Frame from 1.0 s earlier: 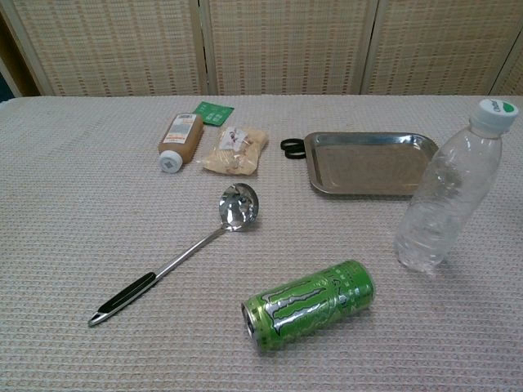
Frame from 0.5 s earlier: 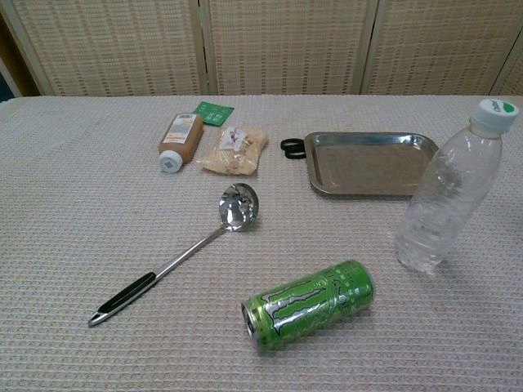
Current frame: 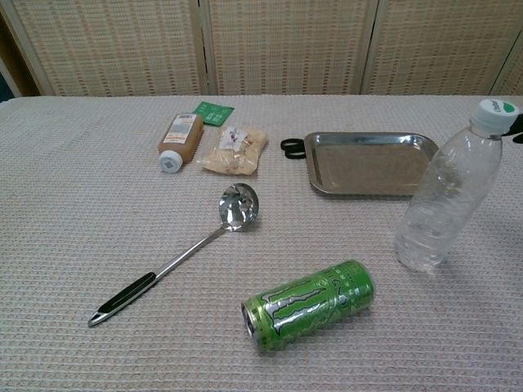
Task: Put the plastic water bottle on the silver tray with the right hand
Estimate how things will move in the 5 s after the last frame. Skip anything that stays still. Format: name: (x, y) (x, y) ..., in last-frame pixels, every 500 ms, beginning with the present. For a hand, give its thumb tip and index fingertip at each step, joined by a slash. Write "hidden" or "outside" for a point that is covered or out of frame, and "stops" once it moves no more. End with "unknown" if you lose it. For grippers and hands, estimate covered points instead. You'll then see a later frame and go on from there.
clear plastic water bottle: (451, 189) (426, 180) (431, 186) (447, 142) (459, 90) (437, 109) (455, 109) (458, 125) (445, 104) (432, 75) (430, 97)
right robot hand: (521, 194)/(498, 133) (447, 185)/(409, 121) (431, 211)/(390, 158) (437, 169)/(412, 127) (444, 117)/(427, 74) (427, 134)/(405, 96) (442, 136)/(425, 96) (450, 153)/(428, 110) (435, 130)/(413, 90) (423, 103)/(396, 59) (420, 125)/(396, 85)

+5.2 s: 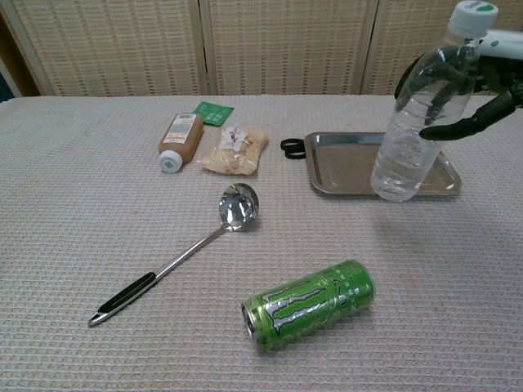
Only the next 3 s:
clear plastic water bottle: (429, 105) (435, 87) (395, 103) (389, 113) stops
right robot hand: (419, 134)/(395, 95) (425, 111)/(404, 75) (387, 118)/(375, 91) (380, 124)/(370, 96) (402, 121)/(385, 62) (448, 105)/(432, 32) (506, 65)/(503, 0)

